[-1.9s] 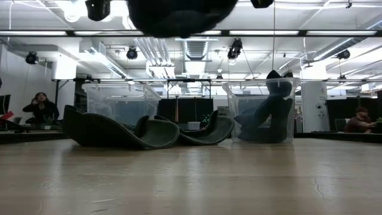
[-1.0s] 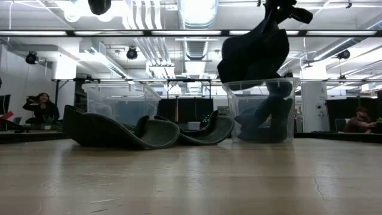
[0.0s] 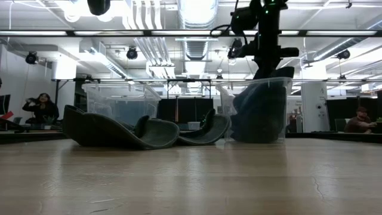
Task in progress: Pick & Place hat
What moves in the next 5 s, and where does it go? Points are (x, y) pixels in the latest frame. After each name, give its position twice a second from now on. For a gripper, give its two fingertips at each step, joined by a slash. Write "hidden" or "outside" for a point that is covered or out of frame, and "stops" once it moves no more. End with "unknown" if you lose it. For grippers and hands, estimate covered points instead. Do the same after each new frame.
grey-green baseball cap: (118, 130) (118, 130) (118, 130) (118, 130) (118, 131) (118, 131) (121, 131) (124, 131) (115, 119) (128, 73) (160, 31)
robot's left gripper: outside outside (133, 8)/outside (136, 48)/(137, 41) (129, 79)/(122, 77) (118, 100)/(106, 103) (112, 113)/(98, 117) (115, 119)/(101, 124) (118, 110)/(117, 110) (139, 44)/(139, 43) outside
robot's right gripper: (265, 83)/(265, 83) (264, 78)/(269, 78) (254, 51)/(266, 54) outside outside outside outside outside outside outside outside

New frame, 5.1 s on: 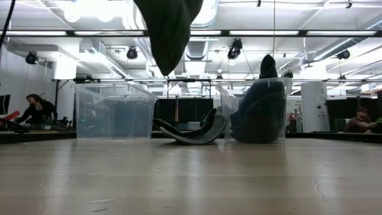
grey-green baseball cap: (168, 24) (164, 19) (163, 16) (162, 14) (161, 11) (162, 9) (151, 2) (149, 1) (149, 0) (139, 5) (122, 20)

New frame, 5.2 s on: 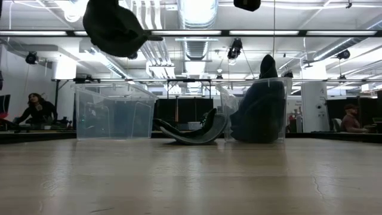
grey-green baseball cap: (116, 29) (111, 51) (113, 76) (116, 101) (117, 116) stops
clear plastic bin: (115, 110) (115, 110) (119, 110) (123, 110) stops
robot's left gripper: (113, 6)/(114, 6) (113, 30)/(113, 30) (116, 59)/(117, 59) (115, 76)/(118, 76) (121, 66)/(128, 65) (138, 37)/(144, 34) (143, 19)/(148, 16) (149, 10)/(154, 6) (150, 5)/(154, 1) (148, 2)/outside (147, 2)/outside
robot's right gripper: outside outside outside outside outside (213, 1)/(219, 22) (209, 33)/(222, 50) (224, 59)/(239, 75) (232, 92)/(248, 106) (216, 121)/(234, 134) (215, 118)/(231, 130)

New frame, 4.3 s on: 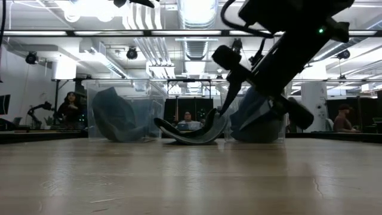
grey-green baseball cap: (117, 116) (117, 116) (117, 116) (117, 116) (117, 116) (108, 116) stops
grey-green baseball cap: (192, 129) (192, 129) (192, 129) (193, 129) (189, 130) (175, 125) (178, 63) hidden hidden (170, 0) hidden
robot's left gripper: (148, 3)/outside (147, 2)/outside (147, 1)/outside (147, 1)/outside (147, 1)/outside outside outside outside outside outside outside
robot's right gripper: (222, 117)/(240, 130) (215, 117)/(231, 130) (215, 120)/(231, 131) (217, 126)/(227, 132) (217, 132)/(218, 132) (219, 114)/(219, 115) (238, 40)/(238, 40) outside outside outside outside

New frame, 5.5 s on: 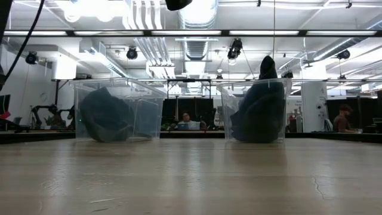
grey-green baseball cap: hidden hidden hidden (168, 7) (164, 4) (159, 0) (152, 2) (139, 7) (126, 13) (112, 44) (121, 70)
robot's left gripper: outside outside outside (168, 1)/(168, 1) outside outside outside outside outside outside outside
robot's right gripper: outside outside outside outside outside outside outside outside (175, 1)/(175, 1) (151, 37)/(151, 37) (156, 64)/(156, 64)

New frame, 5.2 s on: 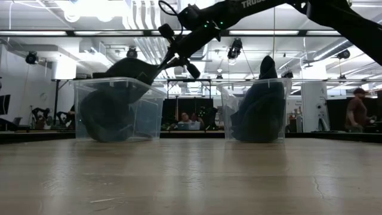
grey-green baseball cap: (124, 81) (112, 64) (110, 84) (115, 94) (117, 98) stops
robot's right gripper: (159, 69)/(160, 69) (152, 54)/(152, 54) (150, 70)/(150, 71) (146, 57)/(154, 67) (145, 48)/(150, 52) (137, 16)/(137, 16) outside outside outside outside outside

